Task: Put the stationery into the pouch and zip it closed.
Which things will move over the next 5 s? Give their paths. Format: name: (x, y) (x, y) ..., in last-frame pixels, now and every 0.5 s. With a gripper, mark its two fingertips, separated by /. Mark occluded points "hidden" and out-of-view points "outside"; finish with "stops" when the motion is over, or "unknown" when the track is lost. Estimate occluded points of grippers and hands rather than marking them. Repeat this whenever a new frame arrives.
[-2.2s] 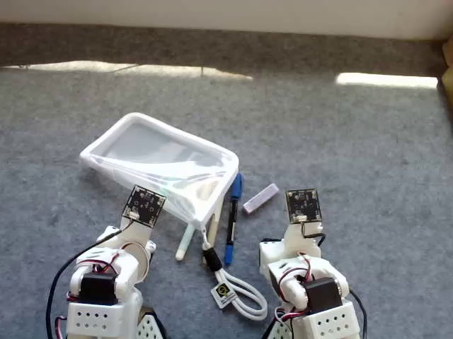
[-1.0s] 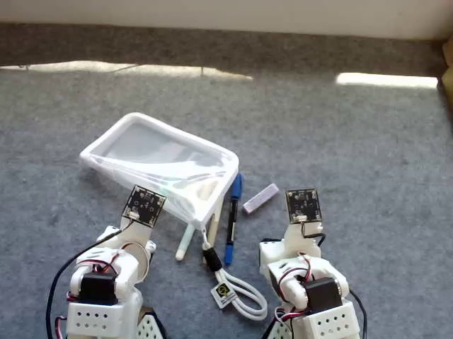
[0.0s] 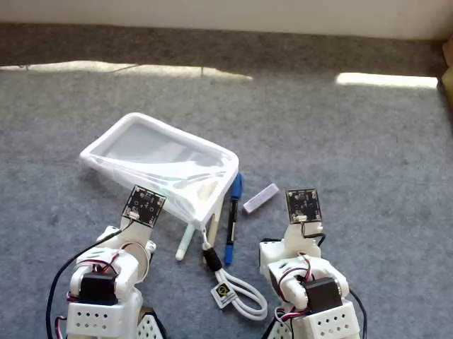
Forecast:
left gripper: (127, 244)/(134, 245) (127, 242)/(134, 244) (115, 239)/(122, 240) (113, 238)/(120, 239) (111, 237)/(119, 238) (111, 237)/(118, 238) (111, 237)/(118, 238) (111, 237)/(118, 238) (111, 237)/(118, 238) (103, 227)/(135, 220) (97, 212)/(143, 202)
right gripper: (285, 247)/(292, 246) (285, 247)/(292, 246) (294, 246)/(301, 246) (267, 236)/(277, 234) (241, 227)/(253, 222) (217, 240)/(236, 229) (199, 257)/(224, 240) (203, 262)/(225, 247) (205, 262)/(218, 253) (197, 250)/(205, 245) (183, 233)/(190, 228)

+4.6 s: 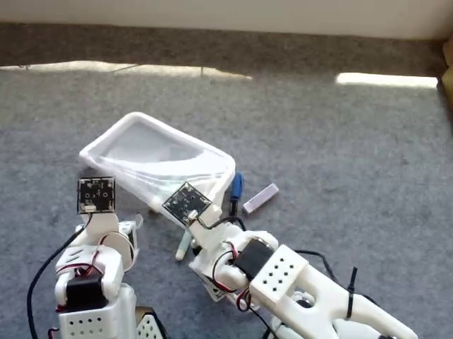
white mesh zipper pouch: (161, 167) (154, 162) (149, 157) (150, 155) (150, 154) (149, 154) (148, 152) (146, 150) (144, 147) (152, 151) (156, 154)
left gripper: (101, 225)/(139, 215) (96, 209)/(143, 199) (94, 196)/(148, 187) (102, 197)/(156, 191) (111, 197)/(165, 196) (123, 198)/(174, 202) (124, 197)/(175, 201) (118, 194)/(169, 195) (112, 192)/(163, 189) (111, 192)/(137, 191) (108, 193)/(113, 194)
right gripper: (195, 248)/(203, 242) (180, 229)/(187, 224) (168, 213)/(175, 208) (171, 204)/(178, 199) (172, 198)/(179, 193) (172, 196)/(179, 191) (171, 197)/(178, 193) (171, 200)/(178, 196) (171, 204)/(178, 199) (173, 205)/(180, 199) (184, 201)/(191, 194)

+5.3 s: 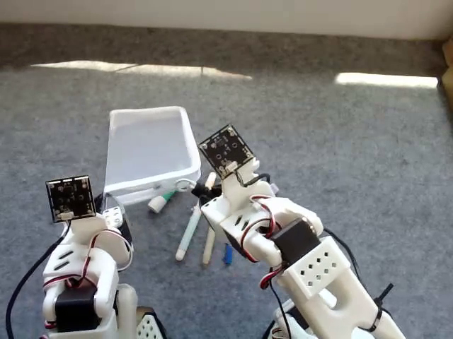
white mesh zipper pouch: (151, 155) (145, 155) (145, 155) (145, 155) (145, 155) (144, 156) (142, 156) (143, 156) (150, 157) (170, 155) (157, 160)
left gripper: (101, 194)/(107, 194) (94, 196)/(100, 194) (94, 196)/(100, 194) (94, 196)/(100, 194) (94, 196)/(100, 194) (92, 196)/(98, 194) (90, 196)/(96, 194) (91, 196)/(97, 194) (94, 194)/(105, 194) (97, 188)/(132, 190) (98, 192)/(104, 192)
right gripper: (197, 194)/(204, 187) (221, 184)/(239, 177) (175, 227)/(199, 207) (161, 235)/(187, 214) (157, 234)/(181, 214) (154, 228)/(176, 209) (149, 215)/(168, 201) (158, 216)/(167, 208) (176, 220)/(184, 214) (188, 231)/(195, 225) (190, 225)/(197, 219)

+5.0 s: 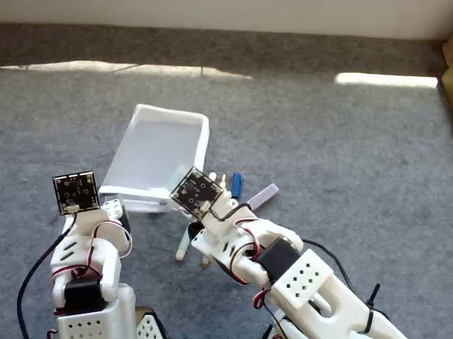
white mesh zipper pouch: (157, 160) (159, 158) (168, 160) (168, 162) (157, 165) (149, 168) (146, 170) (144, 169) (155, 157) (169, 154) (168, 155)
left gripper: (98, 192)/(104, 192) (97, 190)/(113, 193) (99, 191)/(134, 196) (106, 197)/(134, 199) (107, 199)/(113, 199) (100, 201)/(106, 201) (94, 198)/(101, 197) (86, 185)/(93, 184) (99, 159)/(106, 158) (115, 148)/(122, 146) (115, 152)/(122, 150)
right gripper: (190, 225)/(197, 219) (201, 210)/(208, 205) (205, 211)/(212, 205) (208, 216)/(215, 210) (209, 215)/(220, 207) (219, 208)/(241, 196) (235, 191)/(265, 181) (243, 172)/(277, 168) (243, 172)/(277, 168) (243, 172)/(276, 167) (243, 174)/(271, 166)

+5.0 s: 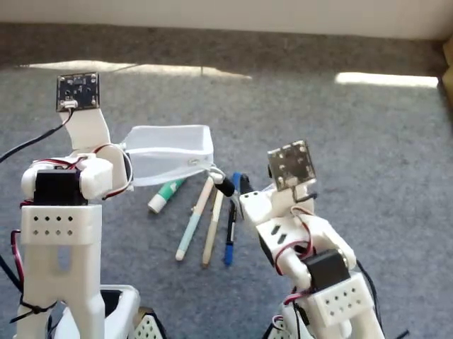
white mesh zipper pouch: (168, 155) (166, 153) (164, 152) (163, 152) (163, 152) (163, 152) (163, 152) (163, 153) (163, 152) (163, 151) (157, 152)
left gripper: (115, 152)/(122, 150) (114, 152)/(121, 151) (113, 153)/(120, 152) (112, 153)/(119, 152) (112, 153)/(119, 152) (112, 153)/(119, 152) (112, 153)/(119, 152) (112, 154)/(119, 153) (112, 153)/(119, 152) (112, 152)/(119, 150) (106, 151)/(113, 149)
right gripper: (243, 174)/(271, 166) (247, 175)/(277, 172) (251, 176)/(282, 177) (251, 179)/(283, 185) (249, 183)/(281, 191) (250, 185)/(279, 195) (252, 187)/(277, 199) (256, 188)/(274, 197) (258, 185)/(274, 194) (260, 182)/(276, 190) (260, 182)/(276, 190)

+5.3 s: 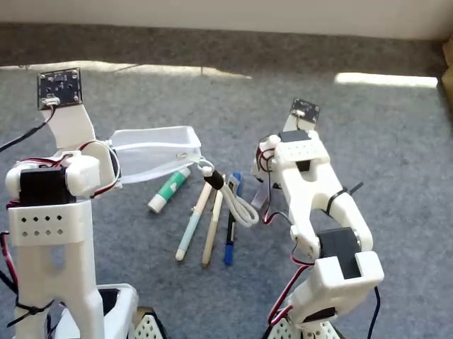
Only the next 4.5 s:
white mesh zipper pouch: (154, 153) (154, 147) (154, 145) (149, 138) (156, 141) (156, 142) (157, 144) (158, 146) (161, 148) (162, 149)
lilac eraser: (263, 193) (264, 193) (266, 176) hidden (226, 141) (174, 131) (160, 133) (156, 137) (155, 145) (145, 148)
left gripper: (103, 150)/(110, 148) (104, 143)/(111, 141) (105, 139)/(112, 138) (99, 132)/(106, 131) (106, 134)/(113, 133) (106, 135)/(113, 133) (107, 136)/(114, 134) (108, 137)/(115, 136) (110, 139)/(117, 138) (111, 140)/(118, 138)
right gripper: (260, 182)/(276, 190) (260, 183)/(277, 191) (260, 165)/(277, 172) (256, 152)/(275, 150) (211, 140)/(234, 130) (160, 129)/(181, 116) (147, 130)/(166, 117) (143, 133)/(160, 120) (145, 140)/(162, 124) (150, 146)/(168, 126)

